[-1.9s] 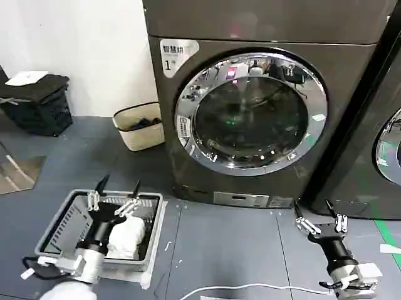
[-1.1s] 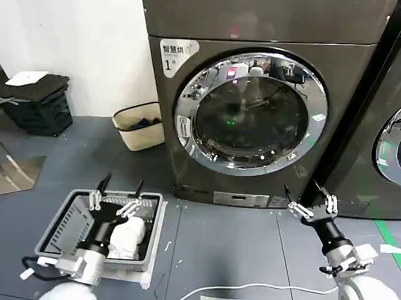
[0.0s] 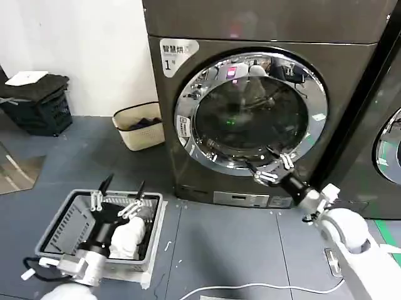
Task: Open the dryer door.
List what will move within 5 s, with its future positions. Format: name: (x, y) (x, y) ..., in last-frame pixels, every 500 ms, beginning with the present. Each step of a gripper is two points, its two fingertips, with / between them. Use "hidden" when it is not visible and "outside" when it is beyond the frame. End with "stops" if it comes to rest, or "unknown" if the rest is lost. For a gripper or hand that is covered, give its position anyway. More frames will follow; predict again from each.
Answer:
round glass dryer door with chrome rim: (251, 114) (251, 114) (251, 114) (251, 114) (251, 114) (251, 114) (251, 114) (251, 114) (251, 116) (250, 121) (251, 130)
left gripper: (113, 174)/(144, 181) (111, 174)/(142, 181) (110, 174)/(143, 181) (110, 174)/(142, 181) (109, 175)/(141, 182) (108, 175)/(140, 182) (105, 175)/(138, 182) (103, 175)/(136, 182) (99, 174)/(133, 180) (96, 172)/(127, 177) (99, 164)/(128, 169)
right gripper: (246, 161)/(266, 146) (229, 152)/(250, 137) (216, 145)/(237, 130) (204, 141)/(225, 126) (195, 139)/(215, 126) (187, 139)/(206, 126) (180, 139)/(198, 124) (175, 138)/(194, 124) (174, 147)/(192, 130) (178, 163)/(193, 140) (190, 182)/(197, 155)

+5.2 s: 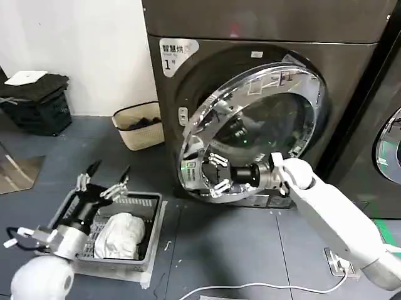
round glass dryer door with chrome rim: (252, 133) (253, 142) (258, 146) (262, 149) (267, 153) (277, 160) (305, 174) (341, 188) (373, 193) (386, 180) (387, 176)
left gripper: (101, 160)/(130, 166) (122, 147)/(148, 155) (150, 144)/(172, 156) (177, 141)/(196, 157) (202, 143)/(219, 165) (230, 148)/(246, 175) (264, 152)/(283, 179) (294, 147)/(314, 179) (311, 147)/(331, 174) (294, 141)/(312, 166) (304, 142)/(321, 170)
right gripper: (195, 191)/(199, 161) (207, 214)/(209, 173) (222, 209)/(224, 171) (238, 204)/(240, 168) (277, 207)/(283, 174) (314, 213)/(326, 181) outside outside outside outside outside

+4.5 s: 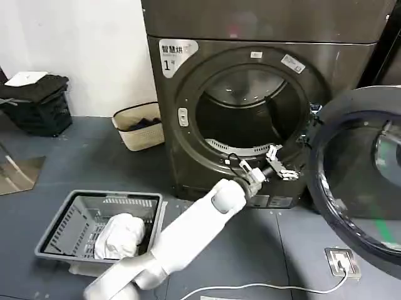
left gripper: (294, 141)/(312, 166) (304, 142)/(321, 170) (308, 138)/(321, 166) (305, 132)/(316, 157) (296, 137)/(312, 163) (273, 148)/(295, 175) (184, 148)/(206, 163) (135, 178)/(159, 181) (120, 192)/(140, 193) (109, 197)/(125, 195) (95, 199)/(111, 194)

